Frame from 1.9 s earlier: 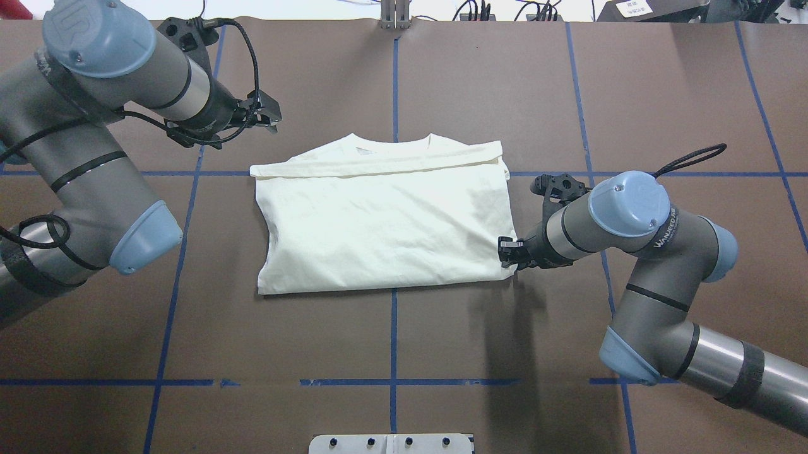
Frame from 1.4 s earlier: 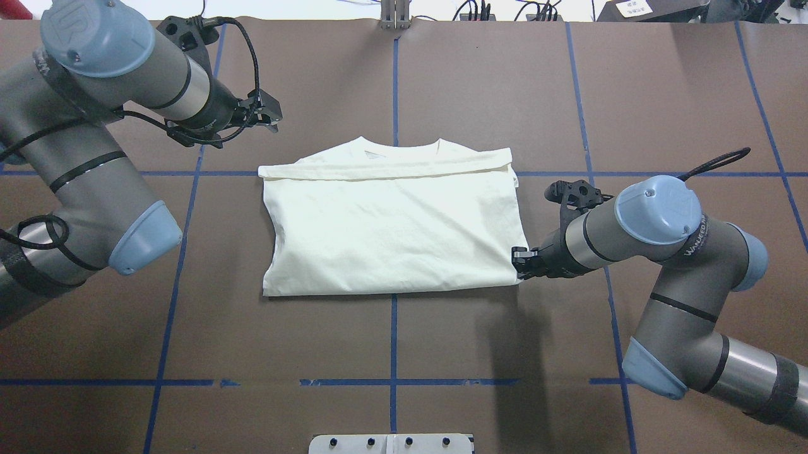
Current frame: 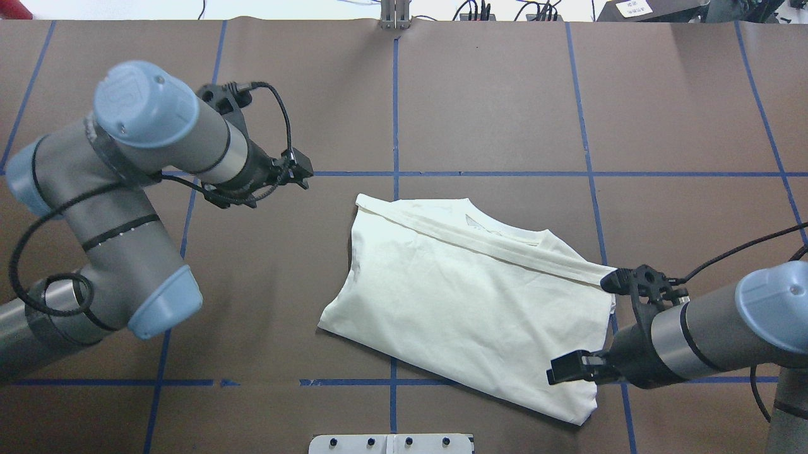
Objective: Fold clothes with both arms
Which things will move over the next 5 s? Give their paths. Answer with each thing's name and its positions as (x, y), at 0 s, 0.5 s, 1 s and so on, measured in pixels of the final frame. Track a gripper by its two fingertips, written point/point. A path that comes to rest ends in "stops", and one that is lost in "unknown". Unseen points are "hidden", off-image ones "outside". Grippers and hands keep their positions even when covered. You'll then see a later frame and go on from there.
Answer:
white T-shirt: (471, 300) (471, 300) (471, 300) (471, 300) (471, 300) (471, 300) (471, 300) (468, 297) (450, 281) (414, 250) (390, 226)
robot's left gripper: (259, 209)/(307, 191) (308, 306)/(343, 282) (321, 340)/(350, 317) (319, 335)/(349, 311) (313, 330)/(345, 305) (313, 331)/(343, 306) (321, 326)/(339, 312) (330, 312)/(331, 311) (300, 236)/(301, 235) (308, 153)/(309, 152) (317, 104)/(318, 104)
robot's right gripper: (549, 372)/(591, 373) (540, 272)/(586, 280) (539, 260)/(586, 269) (533, 255)/(579, 264) (531, 254)/(577, 263) (531, 253)/(577, 262) (531, 253)/(577, 262) (532, 253)/(578, 262) (533, 252)/(579, 262) (536, 249)/(582, 259) (538, 246)/(584, 256)

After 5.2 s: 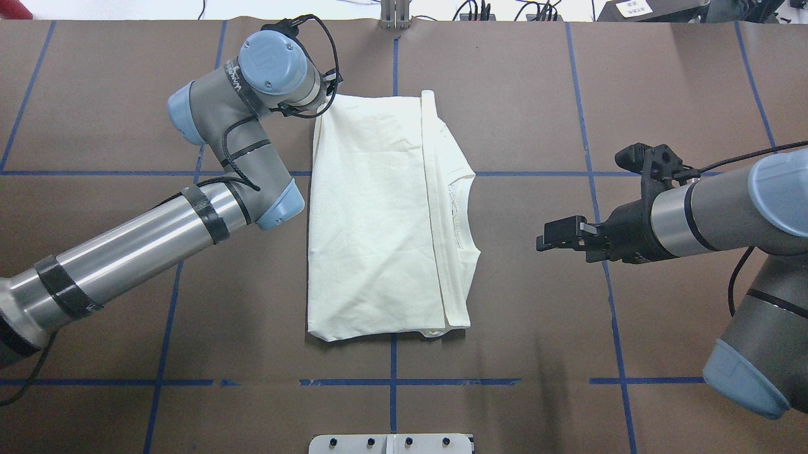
robot's left gripper: (318, 101)/(319, 100) (291, 90)/(315, 77) (234, 101)/(280, 87) (216, 133)/(266, 119) (215, 145)/(265, 131) (218, 151)/(268, 138) (220, 155)/(270, 142) (223, 159)/(273, 145) (224, 160)/(274, 147) (230, 168)/(279, 154) (238, 178)/(287, 163)
robot's right gripper: (538, 245)/(584, 256) (528, 238)/(574, 248) (493, 231)/(541, 239) (435, 264)/(485, 263) (419, 301)/(467, 296) (430, 306)/(477, 300) (440, 308)/(486, 301) (447, 303)/(493, 296) (449, 300)/(495, 293) (460, 294)/(506, 286) (488, 278)/(534, 269)

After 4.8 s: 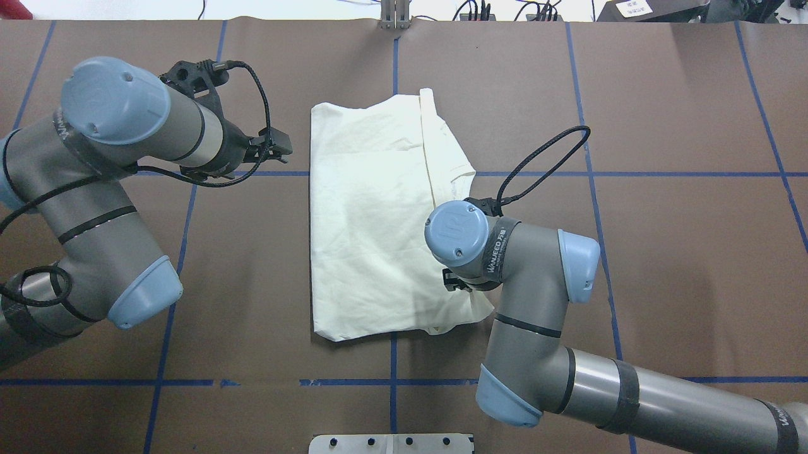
robot's left gripper: (234, 172)/(283, 158) (240, 181)/(289, 166) (243, 184)/(291, 169) (269, 247)/(310, 220) (306, 332)/(340, 300) (312, 348)/(342, 319) (310, 340)/(335, 315) (314, 338)/(332, 320) (323, 332)/(325, 330) stops
robot's right gripper: (472, 287)/(519, 279) (501, 272)/(548, 262) (482, 242)/(532, 232) (444, 233)/(495, 227) (429, 234)/(481, 232) (429, 234)/(481, 232) (430, 235)/(482, 232) (431, 235)/(482, 232) (431, 234)/(482, 232) (422, 252)/(473, 260) (418, 278)/(464, 301)

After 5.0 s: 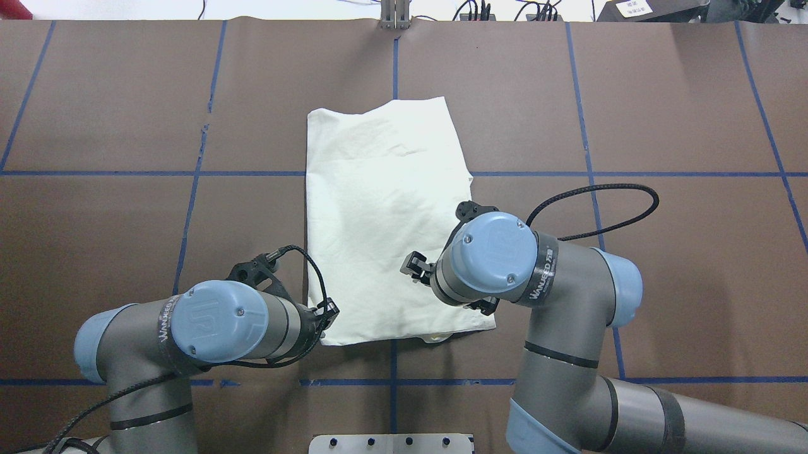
robot's left gripper: (318, 332)/(319, 331) (319, 333)/(320, 332) (319, 333)/(321, 332) (319, 333)/(320, 332) (319, 332)/(320, 331) (319, 332)/(320, 331) (319, 332)/(320, 331) (321, 337)/(322, 336) (319, 376)/(321, 375) (320, 342)/(321, 341) (322, 231)/(323, 229)
robot's right gripper: (419, 280)/(465, 303) (431, 298)/(475, 322) (435, 302)/(478, 326) (440, 304)/(482, 328) (444, 308)/(473, 324) (444, 310)/(466, 323) (443, 308)/(446, 310) (440, 321)/(442, 323) (448, 364)/(450, 365) (451, 300)/(454, 302) (443, 224)/(446, 226)

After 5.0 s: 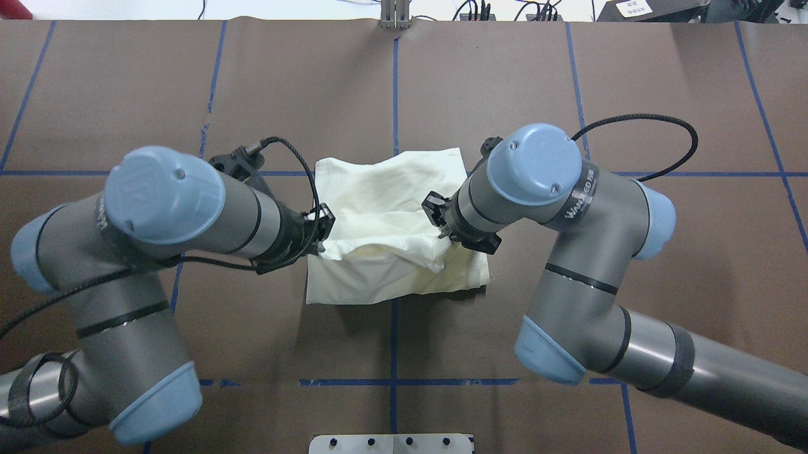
white T-shirt: (395, 230) (399, 216) (400, 210) (400, 209) (400, 209) (400, 209) (400, 210) (400, 211) (401, 219) (399, 225) (398, 226)
robot's left gripper: (323, 226)/(324, 225) (323, 179)/(325, 178) (300, 157)/(324, 141) (286, 152)/(323, 127) (322, 199)/(355, 172) (337, 223)/(369, 199) (338, 249)/(374, 229) (341, 264)/(378, 245) (352, 291)/(389, 275) (330, 319)/(368, 304) (289, 296)/(327, 281)
robot's right gripper: (443, 221)/(446, 223) (441, 180)/(443, 182) (451, 137)/(478, 155) (461, 113)/(502, 135) (482, 95)/(525, 114) (492, 85)/(535, 105) (496, 81)/(540, 100) (497, 81)/(541, 100) (498, 79)/(542, 98) (500, 79)/(544, 98) (522, 80)/(567, 97)

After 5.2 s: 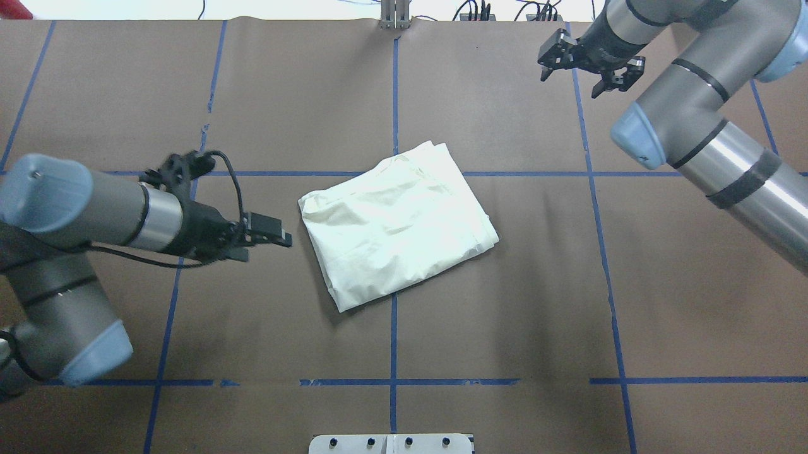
robot's left gripper: (254, 257)/(293, 244) (102, 127)/(150, 128) outside outside outside outside outside stops
robot's right gripper: (544, 79)/(591, 93) (664, 90)/(714, 89) outside outside outside outside outside outside outside stops

